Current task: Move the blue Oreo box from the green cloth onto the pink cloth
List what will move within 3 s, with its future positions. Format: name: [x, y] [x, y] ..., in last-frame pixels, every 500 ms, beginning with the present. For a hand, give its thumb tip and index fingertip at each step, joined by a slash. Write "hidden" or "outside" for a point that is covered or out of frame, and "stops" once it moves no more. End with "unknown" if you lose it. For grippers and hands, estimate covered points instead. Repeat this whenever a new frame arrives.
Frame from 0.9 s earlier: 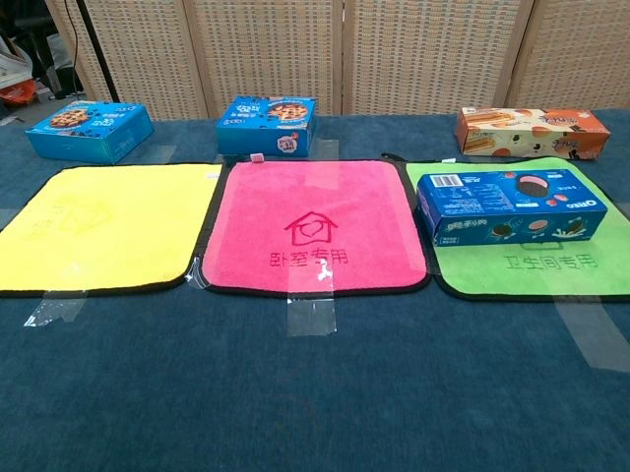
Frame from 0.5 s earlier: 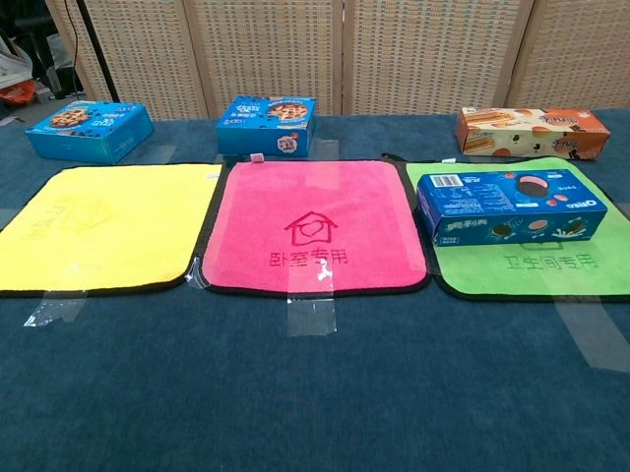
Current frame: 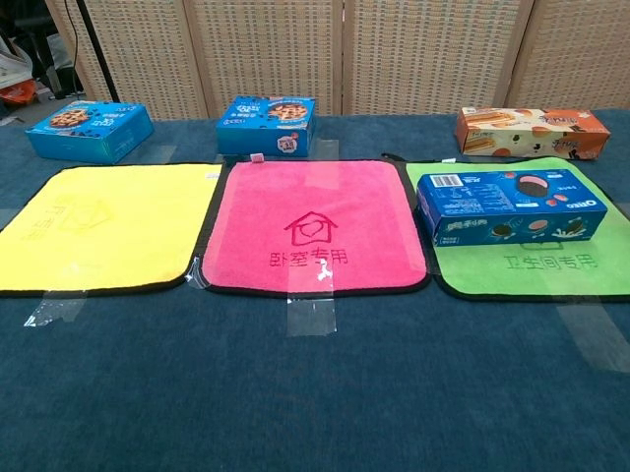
blue Oreo box: [511, 206] [511, 206] [511, 206] [460, 207] [384, 207] [308, 206] [297, 206]
five-fingered robot hand: outside outside [566, 161]/[577, 176] [515, 166]/[526, 181] [440, 162]/[451, 178] [364, 166]/[376, 182] [346, 135]/[359, 150]

